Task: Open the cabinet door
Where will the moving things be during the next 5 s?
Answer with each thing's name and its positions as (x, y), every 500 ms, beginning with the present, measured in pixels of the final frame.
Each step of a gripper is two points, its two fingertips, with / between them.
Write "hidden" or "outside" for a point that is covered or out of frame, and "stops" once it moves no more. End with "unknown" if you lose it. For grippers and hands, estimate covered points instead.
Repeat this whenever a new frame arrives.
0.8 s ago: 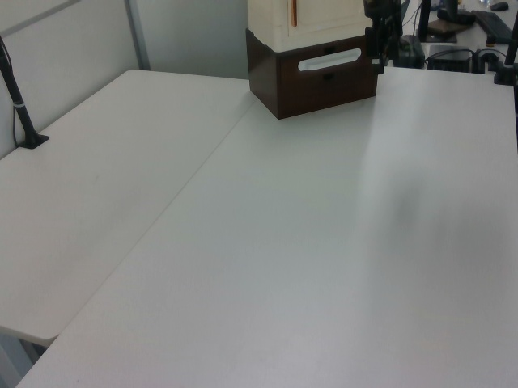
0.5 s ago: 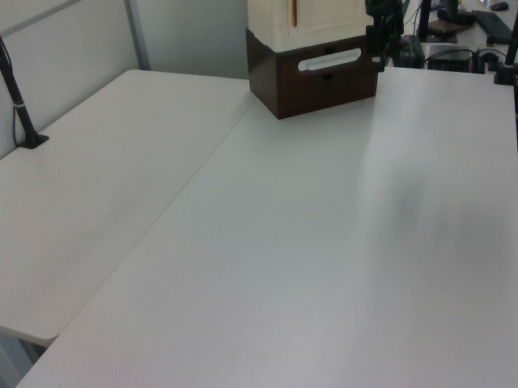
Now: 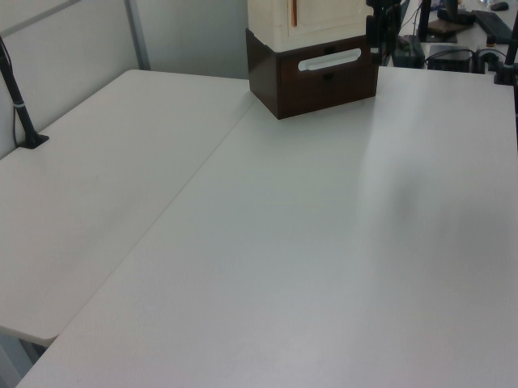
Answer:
gripper: (390, 50)/(377, 62) (389, 50)/(377, 62) (349, 25)/(330, 33) (328, 9)/(304, 11) (314, 4)/(290, 3) outside outside outside outside (301, 2)/(285, 6) (296, 5)/(289, 7)

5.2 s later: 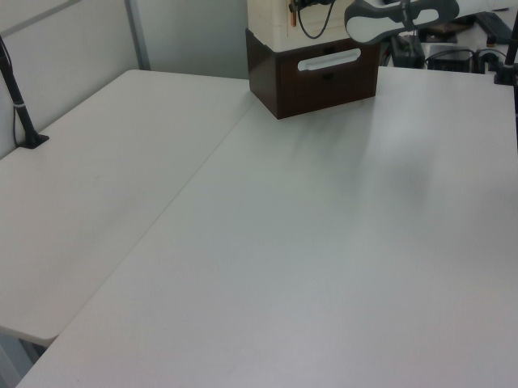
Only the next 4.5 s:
cream cabinet door with copper handle: (329, 10) (329, 10) (329, 10) (330, 11) (333, 12) (340, 14) (358, 18) stops
gripper: (295, 5)/(289, 7) (293, 6)/(289, 7) (294, 6)/(290, 8) (297, 10)/(293, 11) (302, 13)/(293, 15) (314, 19)/(305, 21) (354, 23)/(345, 27) (385, 29)/(369, 36) (405, 28)/(392, 36) (414, 27)/(402, 35)

